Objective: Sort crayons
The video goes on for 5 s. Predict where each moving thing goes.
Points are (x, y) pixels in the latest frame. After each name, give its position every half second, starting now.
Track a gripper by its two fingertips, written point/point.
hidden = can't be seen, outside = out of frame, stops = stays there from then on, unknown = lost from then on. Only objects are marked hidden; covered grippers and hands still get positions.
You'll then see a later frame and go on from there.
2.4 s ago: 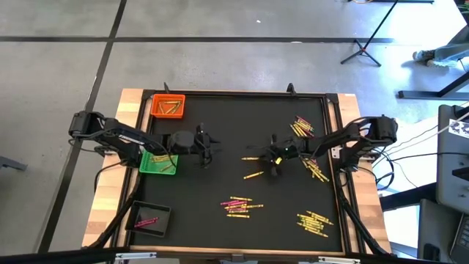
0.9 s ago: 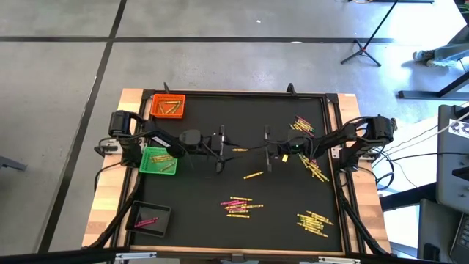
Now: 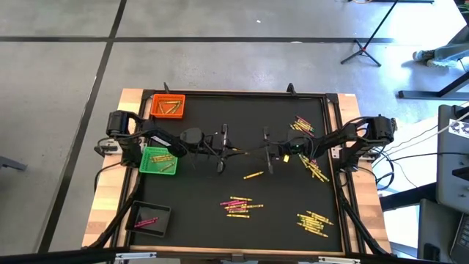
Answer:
yellow crayon: (241, 151) (212, 152) (167, 155) (161, 157) stops
left gripper: (244, 151)/(244, 153) (214, 152)/(214, 154) (169, 154)/(169, 156) (164, 155)/(163, 158) (165, 159)/(164, 161) (167, 159)/(165, 164) (168, 158)/(165, 164) (180, 153)/(178, 161) (200, 148)/(199, 156) (204, 149)/(205, 157) (206, 149)/(207, 157)
right gripper: (247, 148)/(248, 153) (247, 144)/(249, 154) (249, 143)/(251, 152) (250, 142)/(251, 150) (250, 139)/(251, 148) (250, 139)/(251, 148) (250, 141)/(251, 150) (251, 148)/(253, 156) (252, 161)/(255, 169) (253, 169)/(256, 176) (255, 171)/(256, 175)

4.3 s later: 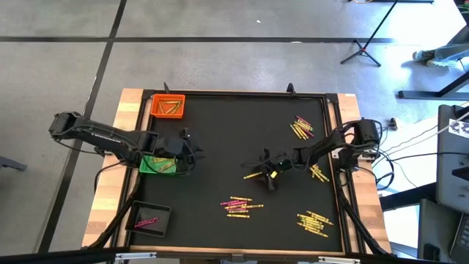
yellow crayon: (254, 175) (253, 174) (253, 173) (246, 160) (242, 155) (240, 155) (238, 155) (228, 157) (203, 159) (177, 164) (166, 168)
left gripper: (204, 150)/(204, 158) (206, 149)/(206, 157) (207, 149)/(209, 156) (221, 151)/(222, 159) (232, 153)/(232, 159) (234, 152)/(234, 157) (234, 154)/(234, 157) (227, 156)/(227, 158) (204, 158)/(203, 160) (177, 164)/(176, 166) (167, 167)/(165, 170)
right gripper: (252, 169)/(256, 177) (254, 170)/(256, 175) (256, 172)/(256, 174) (248, 159)/(249, 161) (245, 154)/(245, 156) (244, 154)/(244, 157) (241, 154)/(241, 157) (245, 151)/(246, 158) (250, 150)/(252, 159) stops

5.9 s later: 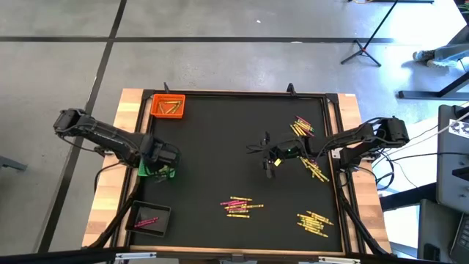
yellow-orange crayon: (241, 199) (241, 199) (241, 199) (241, 199) (241, 199) (241, 199) (241, 199) (243, 196) (242, 192) (238, 178) (233, 173)
left gripper: (165, 169)/(162, 173) (167, 166)/(163, 172) (167, 166)/(163, 172) (170, 152)/(166, 159) (197, 153)/(197, 161) (208, 164)/(208, 171) (219, 175)/(219, 181) (221, 176)/(222, 183) (221, 173)/(223, 180) (222, 169)/(223, 177) (223, 169)/(223, 174)
right gripper: (254, 151)/(256, 160) (254, 152)/(256, 161) (254, 151)/(255, 160) (253, 153)/(254, 163) (251, 166)/(254, 175) (247, 180)/(251, 188) (243, 194)/(247, 201) (246, 194)/(247, 197) (245, 190)/(246, 192) (241, 177)/(241, 179) (237, 173)/(237, 175)

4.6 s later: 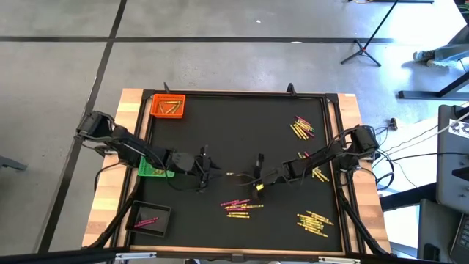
yellow-orange crayon: (237, 175) (232, 173) (226, 171) (221, 160) (193, 115) (177, 108) (171, 105) stops
left gripper: (223, 169)/(223, 176) (224, 169)/(224, 174) (224, 169)/(224, 172) (219, 159)/(219, 161) (191, 115)/(192, 117) (175, 108)/(177, 110) (168, 104)/(172, 107) (166, 103)/(173, 107) (200, 135)/(202, 142) (218, 177)/(216, 184) (221, 184)/(220, 189)
right gripper: (240, 174)/(240, 176) (236, 172)/(236, 175) (232, 171)/(232, 174) (237, 166)/(238, 175) (248, 148)/(248, 157) (251, 149)/(250, 157) (252, 149)/(251, 157) (252, 149)/(251, 157) (247, 165)/(250, 174) (247, 180)/(251, 188) (248, 181)/(251, 189)

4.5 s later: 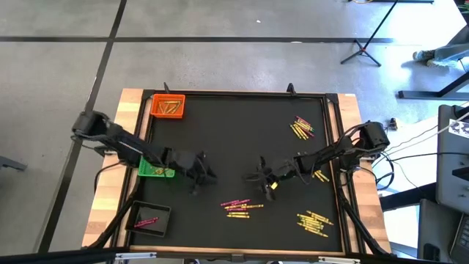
magenta crayon: (230, 202) (229, 201) (229, 199) (228, 198) (210, 197) (169, 210) (156, 213) (154, 215) stops
magenta crayon: (240, 202) (240, 202) (240, 202) (240, 202) (240, 202) (240, 202) (240, 202) (240, 202) (240, 202) (240, 199) (239, 193)
left gripper: (218, 177)/(216, 184) (221, 184)/(220, 189) (224, 190)/(223, 194) (227, 197)/(226, 199) (209, 195)/(208, 198) (168, 209)/(167, 211) (160, 210)/(158, 212) (181, 203)/(180, 208) (203, 196)/(202, 203) (214, 190)/(213, 197) (218, 184)/(219, 192)
right gripper: (247, 180)/(251, 188) (248, 181)/(251, 189) (248, 181)/(252, 189) (249, 181)/(253, 189) (249, 181)/(253, 189) (249, 181)/(253, 189) (249, 182)/(252, 190) (246, 189)/(250, 197) (244, 195)/(247, 203) (243, 195)/(246, 201) (243, 190)/(245, 195)

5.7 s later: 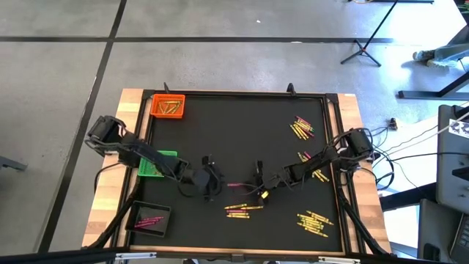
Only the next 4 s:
magenta crayon: (237, 185) (237, 181) (236, 177) (235, 174) (225, 177) (197, 193) (165, 213) (155, 218) (155, 221)
left gripper: (225, 175)/(226, 183) (229, 174)/(229, 181) (232, 173)/(233, 179) (235, 173)/(235, 176) (224, 176)/(223, 178) (196, 191)/(195, 193) (164, 212)/(162, 214) (156, 215)/(152, 219) (163, 208)/(157, 213)
right gripper: (243, 183)/(243, 186) (242, 180)/(242, 182) (241, 176)/(241, 178) (240, 173)/(240, 176) (242, 172)/(243, 179) (247, 173)/(249, 181) stops

